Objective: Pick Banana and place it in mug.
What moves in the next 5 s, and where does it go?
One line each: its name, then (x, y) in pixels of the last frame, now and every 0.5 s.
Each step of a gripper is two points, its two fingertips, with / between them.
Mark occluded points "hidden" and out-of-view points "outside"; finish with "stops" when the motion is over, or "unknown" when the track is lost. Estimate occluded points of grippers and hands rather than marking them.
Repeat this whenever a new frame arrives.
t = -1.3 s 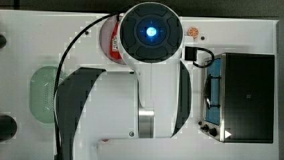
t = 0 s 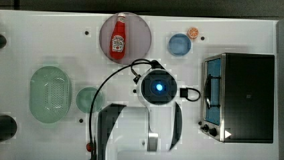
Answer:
yellow banana: hidden hidden hidden hidden hidden hidden (154, 88) hidden (92, 106) (80, 105) hidden
gripper: (158, 103)/(142, 86) (154, 102)/(137, 90) (156, 102)/(140, 92) (153, 103)/(139, 95) (148, 96)/(141, 92) (153, 98)/(144, 93) (160, 97)/(149, 90) (144, 104)/(132, 97) (95, 111)/(85, 104) (70, 109)/(61, 102) (83, 106)/(76, 98)

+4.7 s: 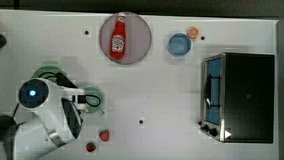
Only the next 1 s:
gripper: (74, 107)/(67, 100) (85, 105)/(78, 97) (88, 111)/(75, 97)

